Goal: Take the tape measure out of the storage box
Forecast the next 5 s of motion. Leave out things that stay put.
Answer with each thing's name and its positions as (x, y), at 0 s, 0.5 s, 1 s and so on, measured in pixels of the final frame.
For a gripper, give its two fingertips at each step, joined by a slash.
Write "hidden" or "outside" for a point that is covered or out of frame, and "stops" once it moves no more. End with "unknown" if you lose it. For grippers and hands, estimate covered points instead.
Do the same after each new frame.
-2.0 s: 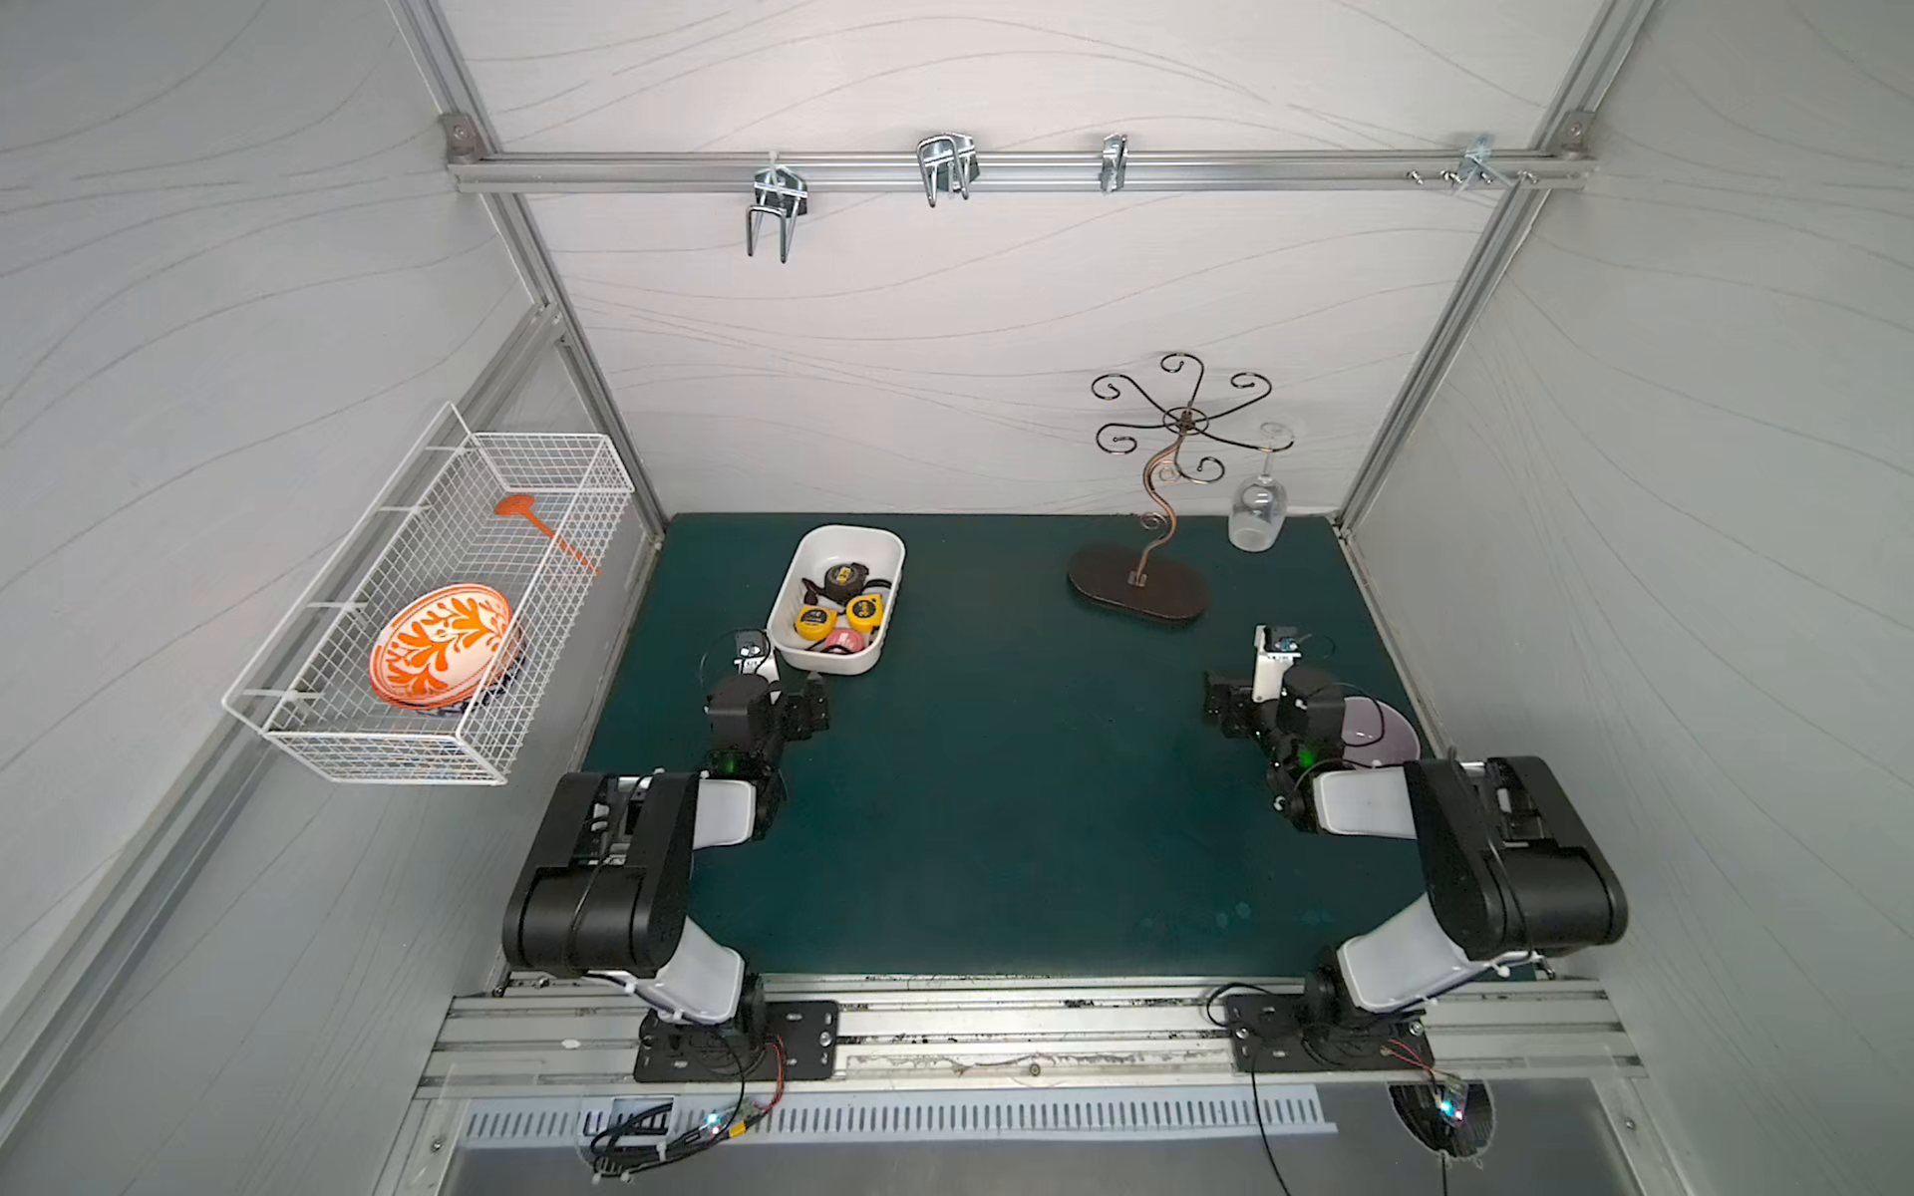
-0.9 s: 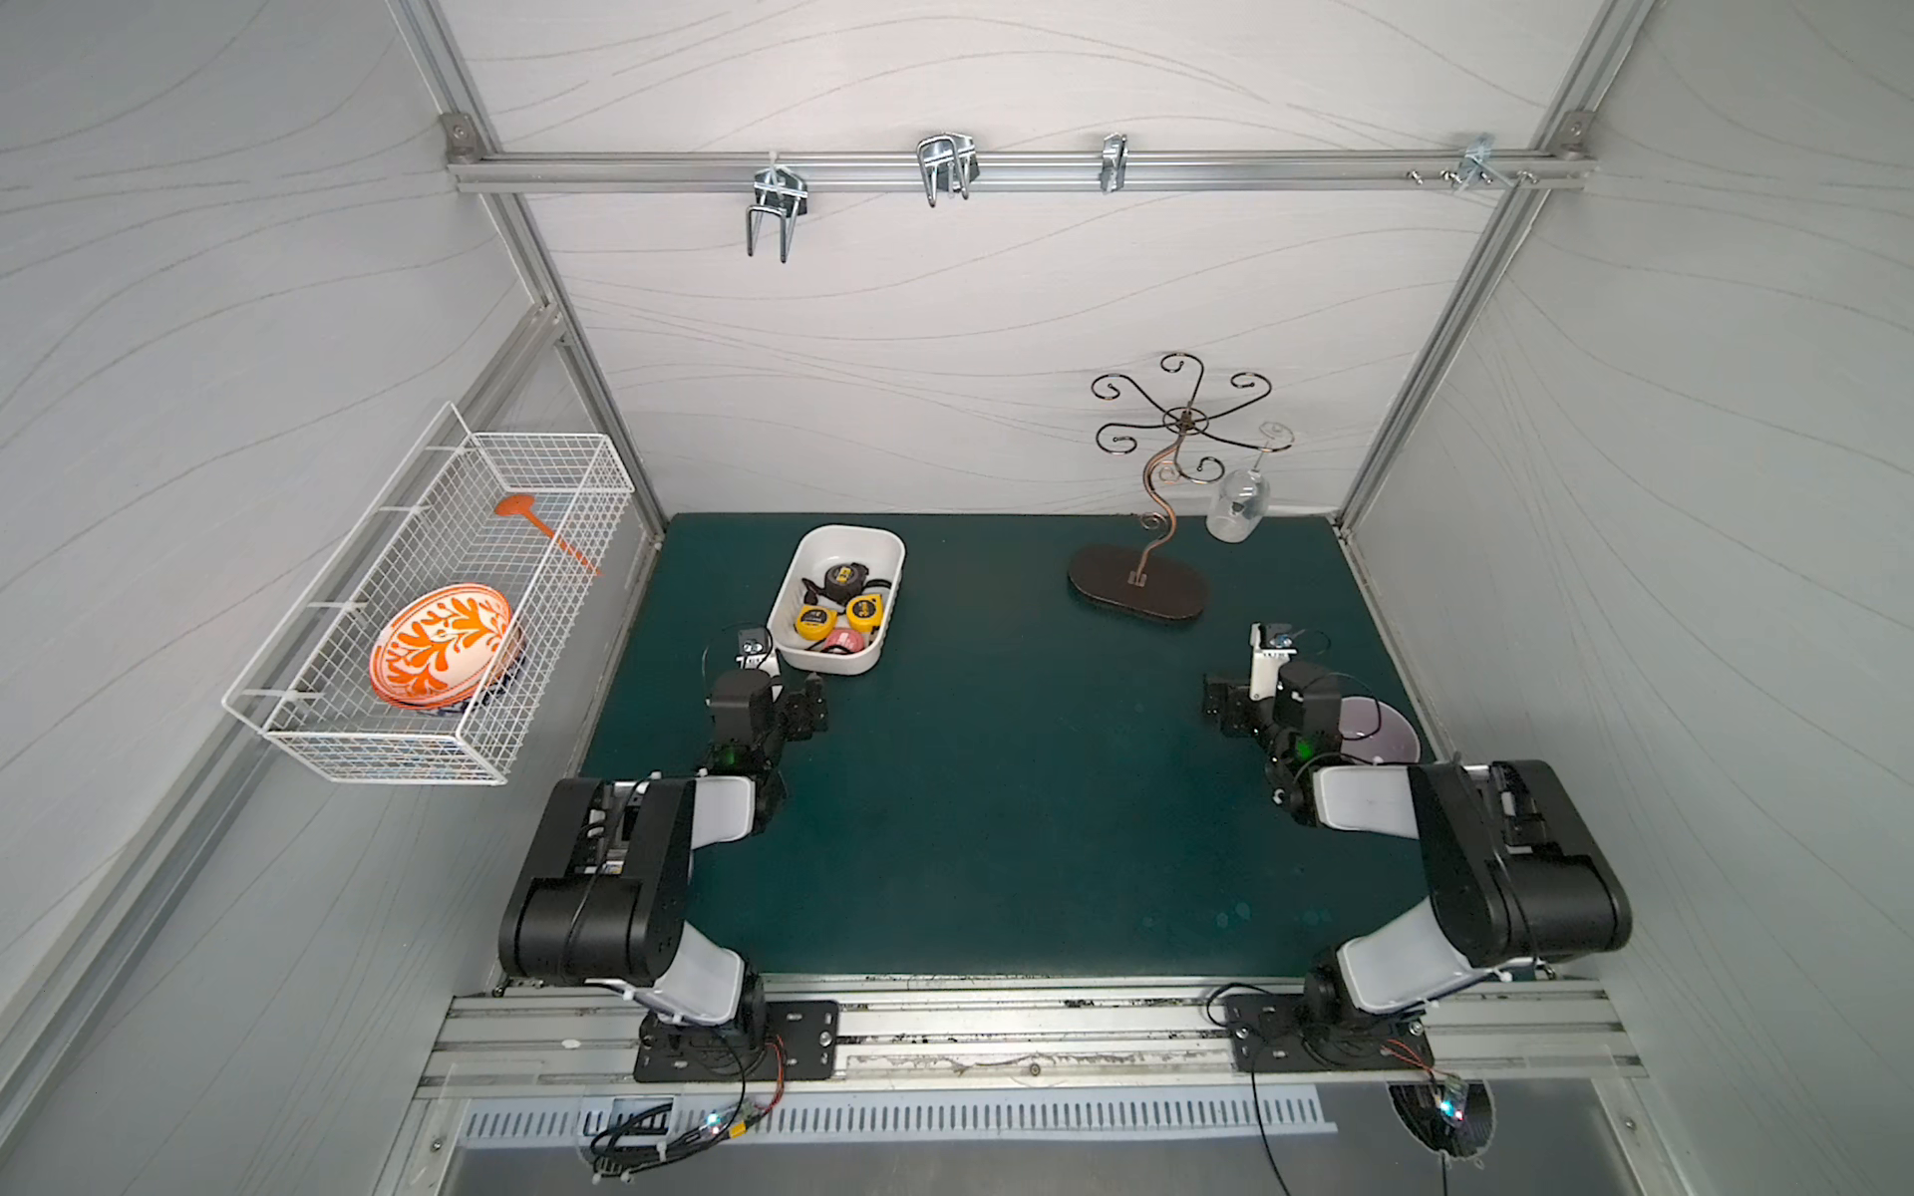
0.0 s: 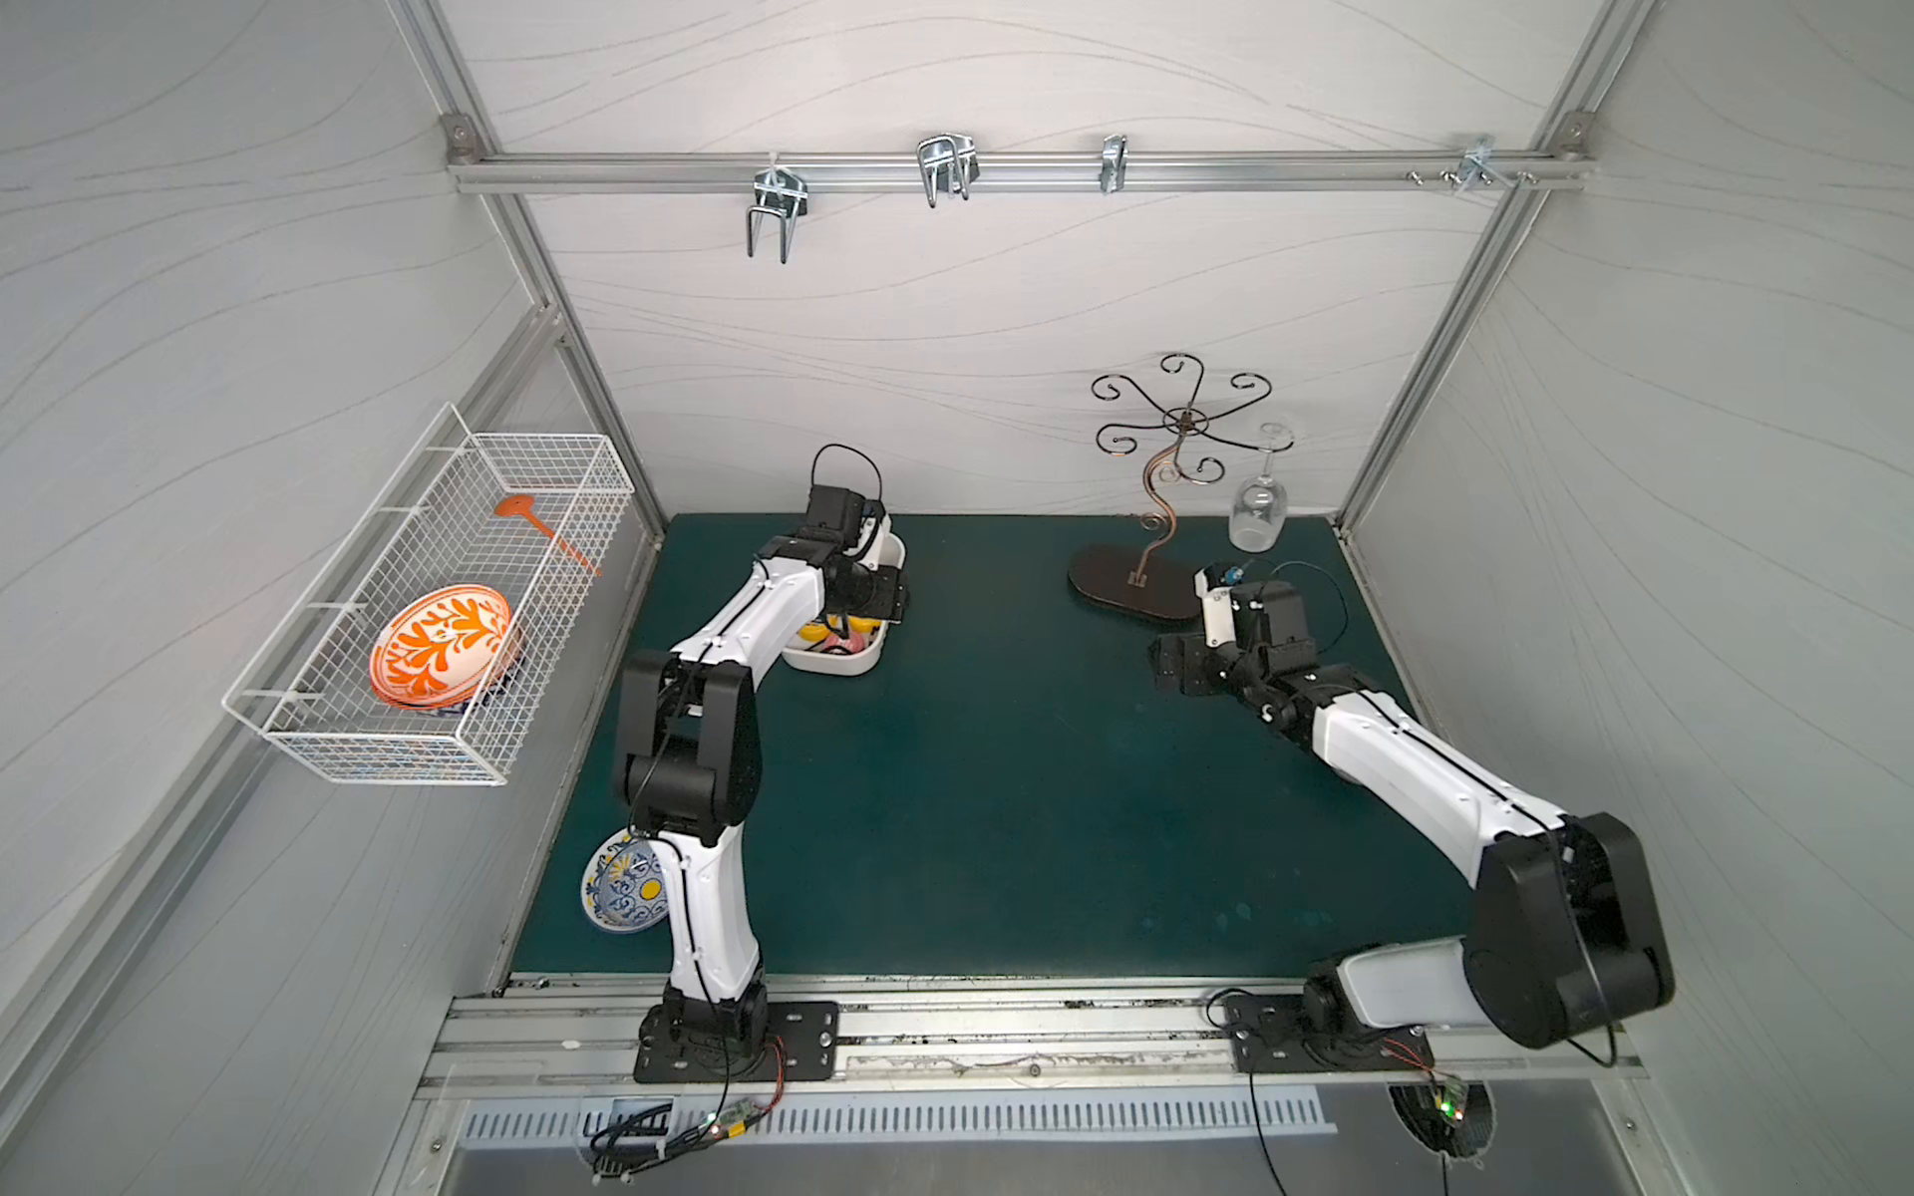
white storage box: (837, 598) (837, 598) (849, 610) (885, 643) (953, 685) (979, 702) stops
yellow tape measure: (864, 610) hidden hidden hidden hidden hidden (1011, 715) stops
yellow tape measure: (813, 622) hidden hidden hidden hidden (954, 727) stops
pink tape measure: (843, 640) (843, 640) (852, 652) (885, 691) (955, 738) (986, 753) stops
left gripper: (870, 607)/(906, 610) (879, 637)/(909, 643) (894, 652)/(912, 655) (936, 691)/(954, 694) (1006, 749)/(1024, 754) (1021, 758)/(1057, 770) (962, 689)/(1009, 694) (960, 670)/(1010, 673) (957, 676)/(1005, 682) stops
right gripper: (1157, 676)/(1154, 649) (1163, 679)/(1160, 652) (1169, 685)/(1166, 655) (1172, 688)/(1169, 658) (1175, 692)/(1172, 662) (1175, 694)/(1172, 664) stops

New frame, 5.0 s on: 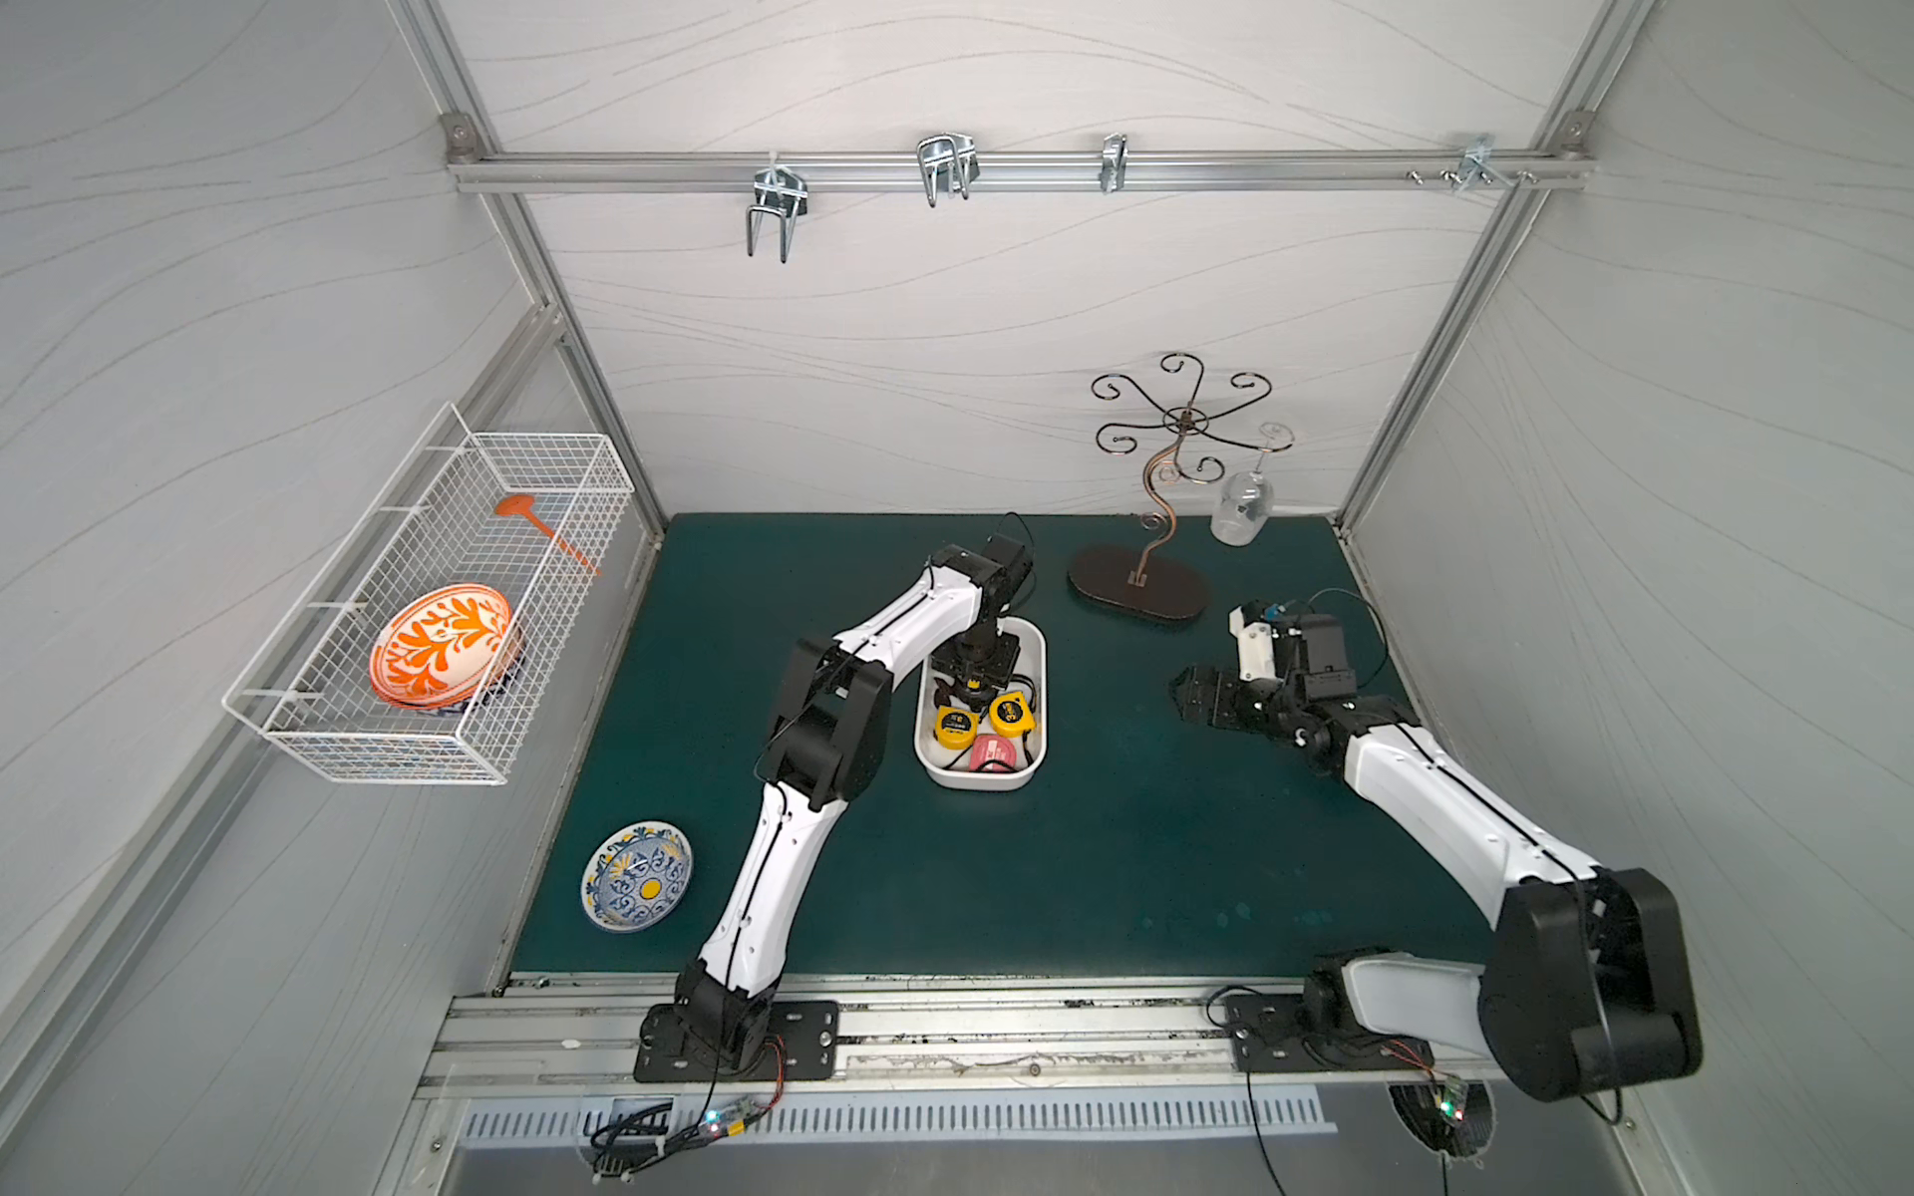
black tape measure: (978, 673) (970, 660) (972, 640) (1025, 635) (1064, 636) (1086, 639) (1112, 642) (1147, 653) (1167, 668) (1171, 678) (1175, 684)
left gripper: (960, 673)/(996, 682) (952, 657)/(991, 663) (955, 643)/(993, 639) (1020, 648)/(1040, 624) (1059, 653)/(1075, 626) (1078, 655)/(1093, 626) (1070, 647)/(1091, 613) (1009, 641)/(1043, 621) (978, 656)/(1017, 650) (976, 664)/(1017, 656) (975, 673)/(1019, 665)
right gripper: (1178, 709)/(1175, 679) (1168, 722)/(1160, 689) (1141, 735)/(1120, 690) (1116, 730)/(1092, 677) (1087, 717)/(1078, 663) (1088, 691)/(1085, 651) (1111, 671)/(1118, 643) (1144, 670)/(1156, 646) (1161, 683)/(1176, 655) (1165, 696)/(1180, 657) (1178, 702)/(1190, 660)

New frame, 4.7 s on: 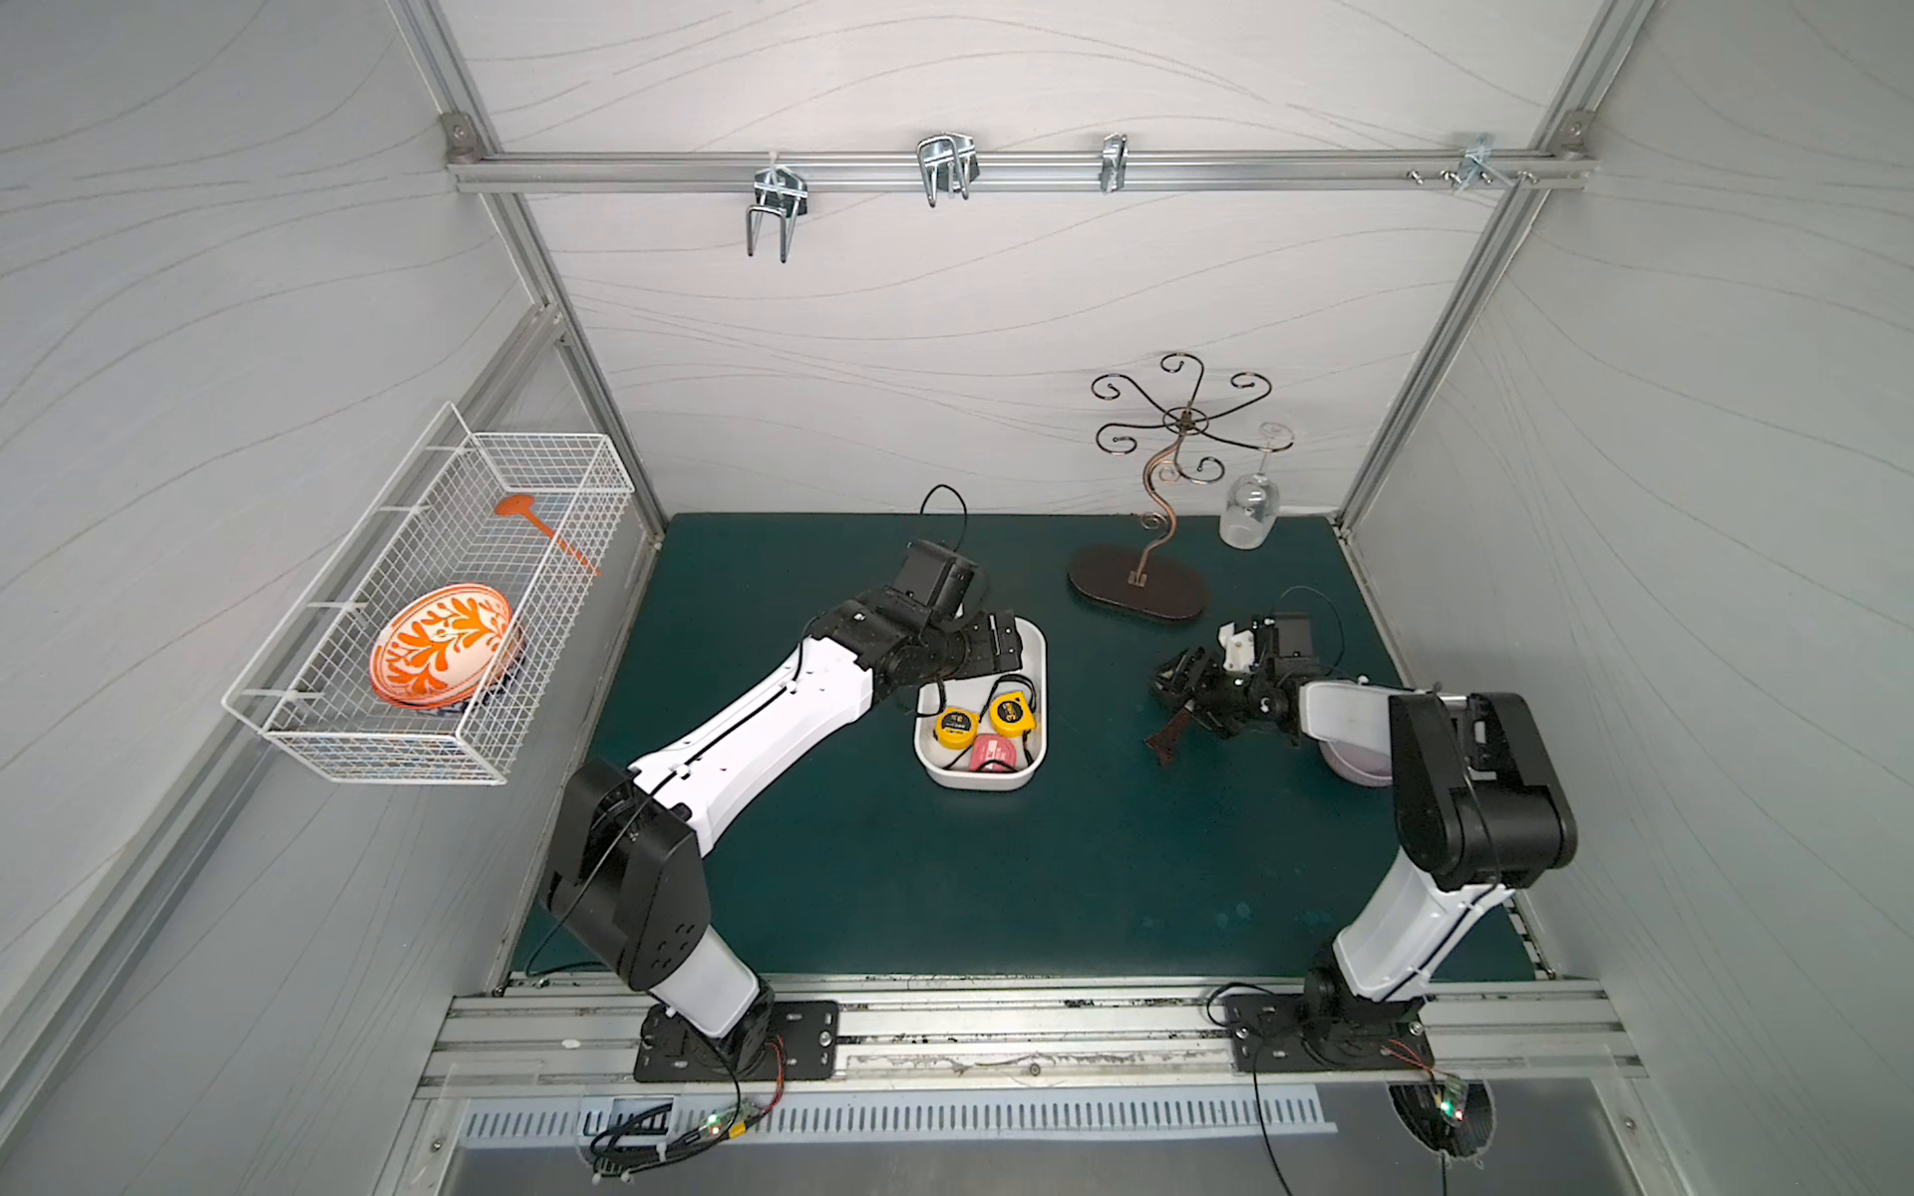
yellow tape measure: (1011, 715) (1011, 715) (1011, 715) (1016, 716) (1022, 712) (1020, 711) (1017, 715) (1013, 713) (1007, 709) (995, 674) (1002, 635)
left gripper: (975, 667)/(1017, 658) (975, 676)/(1021, 669) (979, 692)/(1027, 688) (991, 710)/(1041, 709) (999, 707)/(1045, 709) (999, 705)/(1044, 707) (996, 709)/(1044, 709) (993, 709)/(1038, 710) (989, 706)/(1031, 709) (977, 672)/(1016, 670) (983, 644)/(1019, 627)
right gripper: (1166, 700)/(1181, 658) (1183, 703)/(1194, 662) (1196, 704)/(1205, 661) (1199, 703)/(1208, 658) (1199, 703)/(1208, 658) (1200, 701)/(1209, 657) (1202, 700)/(1211, 655) (1202, 701)/(1210, 656) (1201, 703)/(1207, 658) (1176, 706)/(1186, 661) (1143, 708)/(1131, 662)

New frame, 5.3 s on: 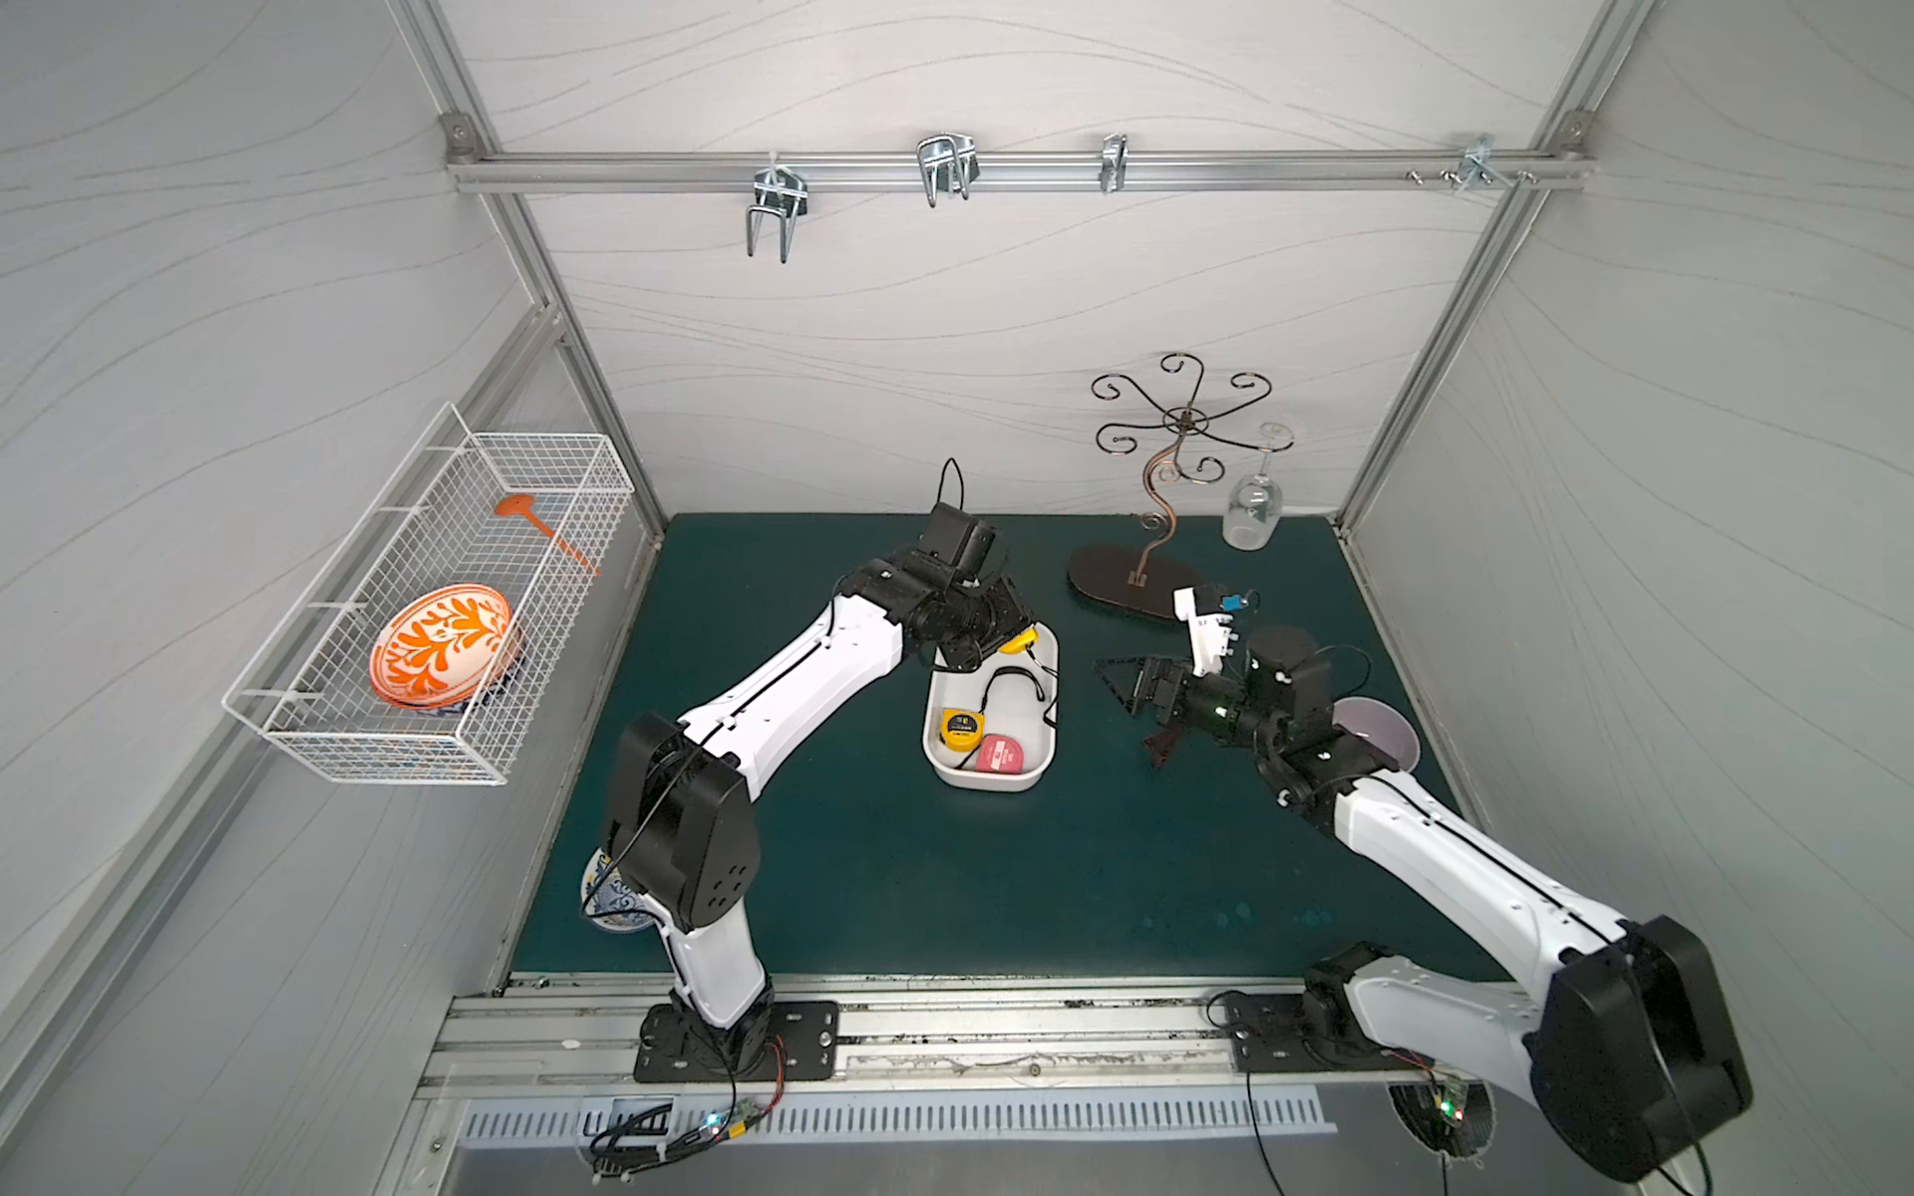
yellow tape measure: (1017, 637) (1068, 640) (1077, 637) (1080, 637) (1095, 655) (1113, 667) (1097, 682) stops
left gripper: (1002, 649)/(1029, 625) (1053, 652)/(1071, 625) (1059, 649)/(1077, 622) (1059, 649)/(1077, 622) (1020, 619)/(1050, 580) (990, 646)/(1026, 616) (972, 658)/(1008, 631) (969, 667)/(1014, 640) (959, 699)/(1014, 690) (961, 720)/(1021, 718) (958, 725)/(1017, 733)
right gripper: (1128, 712)/(1101, 664) (1095, 709)/(1077, 655) (1092, 688)/(1080, 643) (1086, 667)/(1088, 640) (1095, 676)/(1113, 658) (1119, 685)/(1133, 664) (1106, 697)/(1119, 673) (1110, 709)/(1121, 670) (1132, 709)/(1141, 665) (1155, 709)/(1165, 664) (1180, 711)/(1191, 664)

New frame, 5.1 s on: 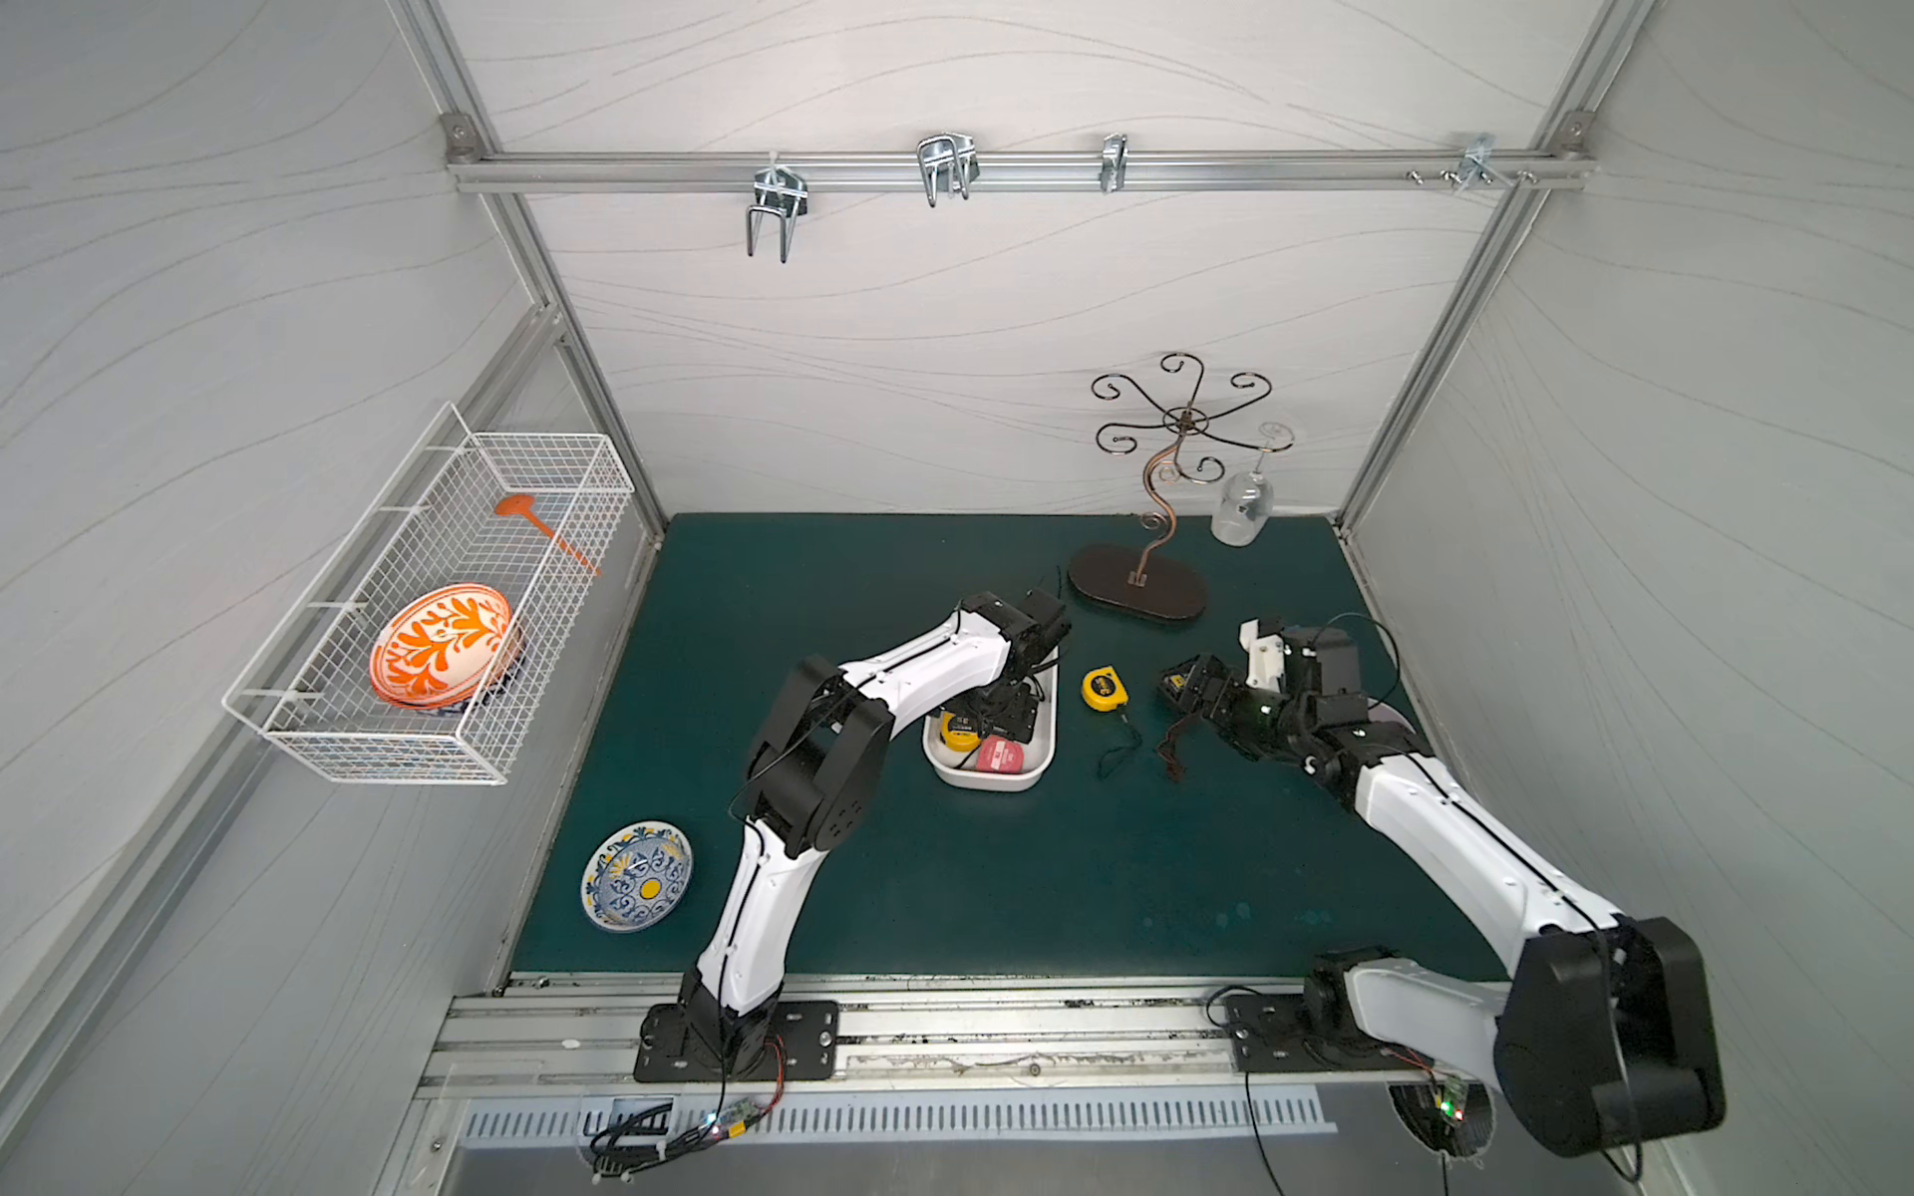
yellow tape measure: (960, 730) (966, 736) (981, 736) (981, 718) (987, 661) (1007, 673) (1024, 675) (1030, 676) (1048, 678) (1110, 674) (1177, 692)
left gripper: (957, 727)/(1017, 736) (951, 733)/(1014, 739) (963, 730)/(1005, 736) (960, 712)/(1002, 715) (969, 667)/(1011, 649) (991, 681)/(1025, 656) (1009, 686)/(1037, 655) (1014, 683)/(1041, 650) (1009, 674)/(1040, 641) (993, 662)/(1033, 636) (979, 676)/(1023, 666)
right gripper: (1184, 712)/(1196, 664) (1196, 709)/(1208, 658) (1202, 712)/(1211, 661) (1193, 715)/(1202, 667) (1121, 730)/(1110, 685) (1079, 732)/(1057, 684) (1050, 721)/(1034, 673) (1041, 708)/(1033, 668) (1055, 698)/(1057, 670) (1115, 692)/(1126, 668) (1186, 709)/(1196, 685)

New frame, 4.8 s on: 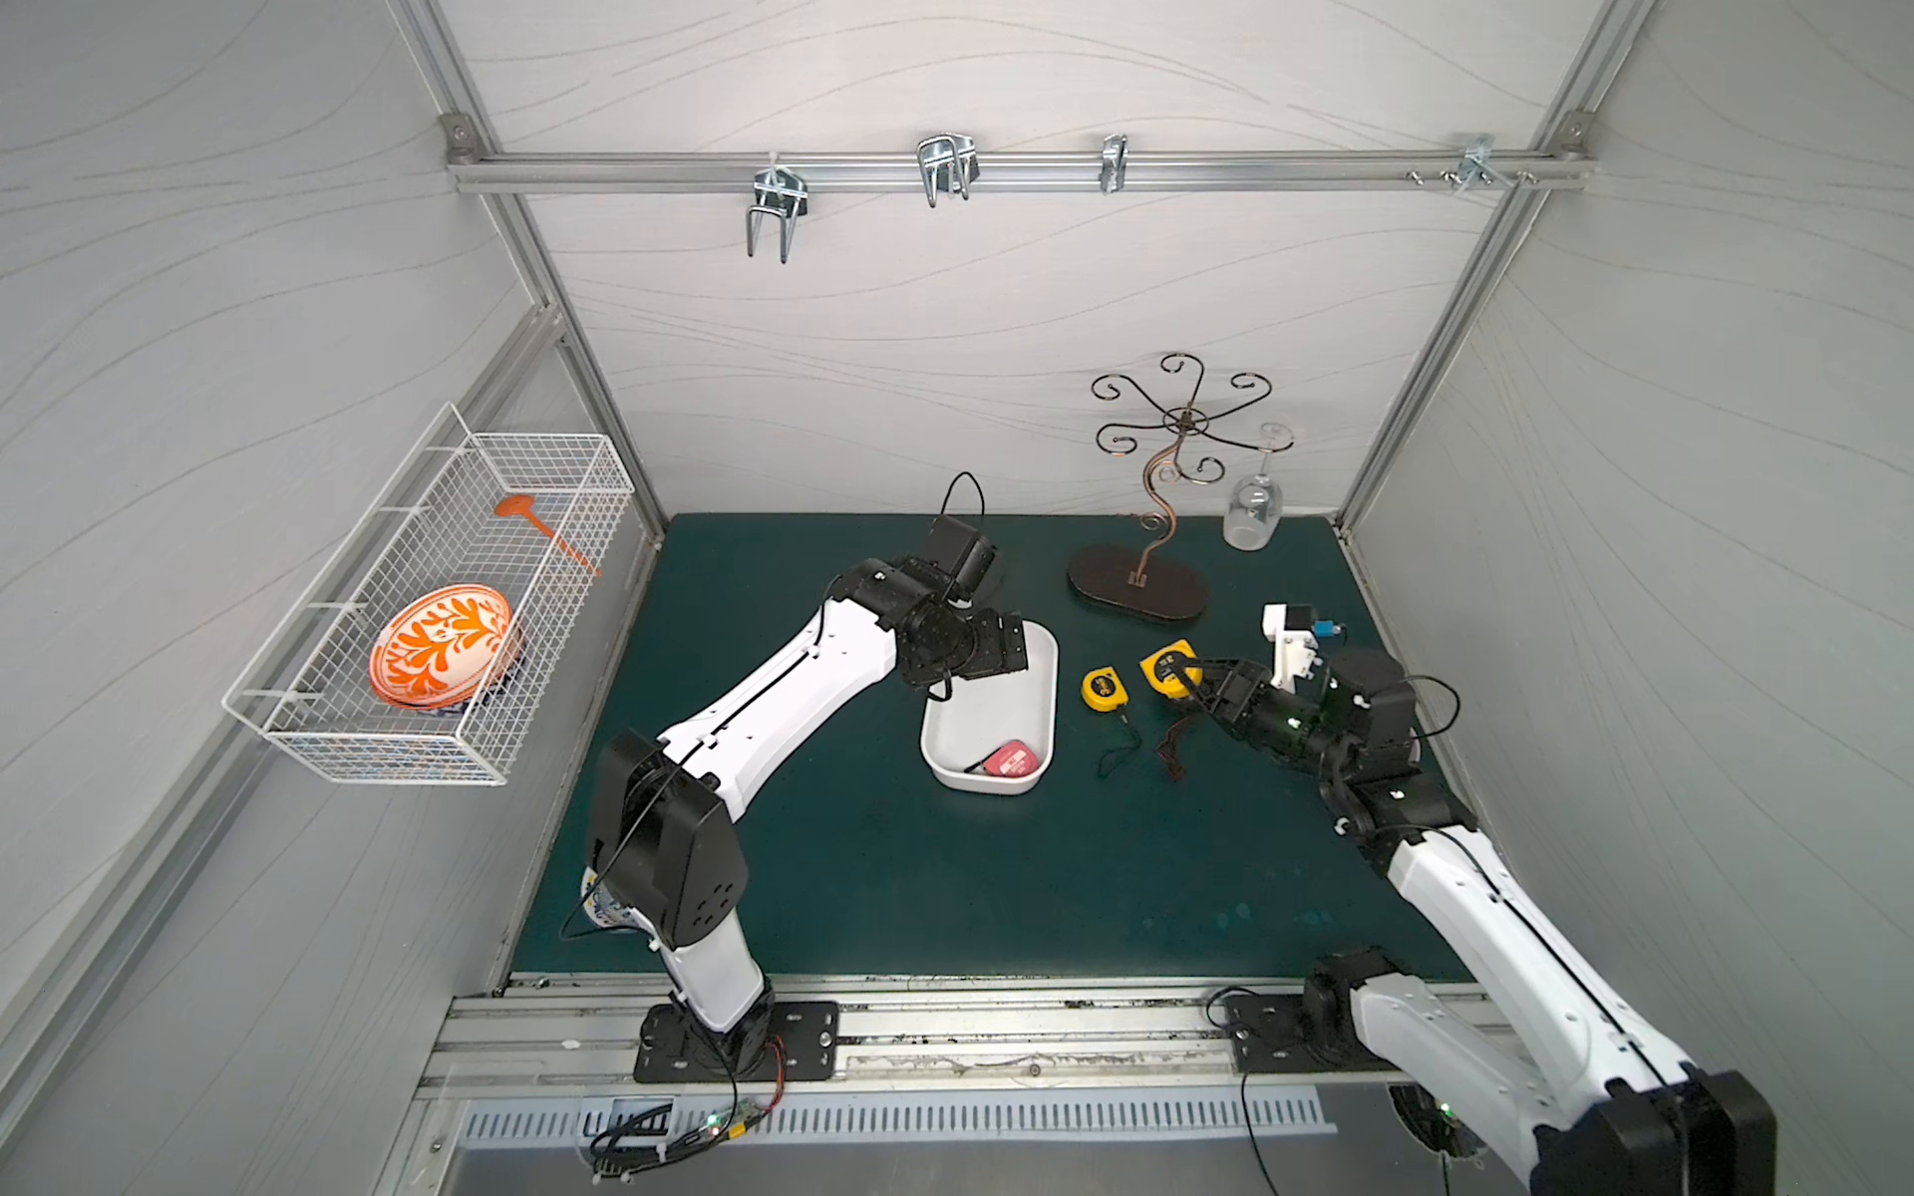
yellow tape measure: (1169, 670) (1192, 737) (1201, 777) (1207, 798) stops
left gripper: (981, 670)/(1023, 658) (976, 690)/(1023, 682) (969, 705)/(1019, 703) (966, 709)/(1019, 709) (972, 721)/(1026, 723) (987, 737)/(1041, 743) (993, 759)/(1047, 768) stops
right gripper: (1178, 688)/(1187, 664) (1201, 753)/(1212, 729) (1210, 790)/(1222, 766) (1223, 814)/(1228, 777) (1247, 818)/(1232, 761) (1262, 785)/(1232, 729) (1265, 771)/(1232, 717) stops

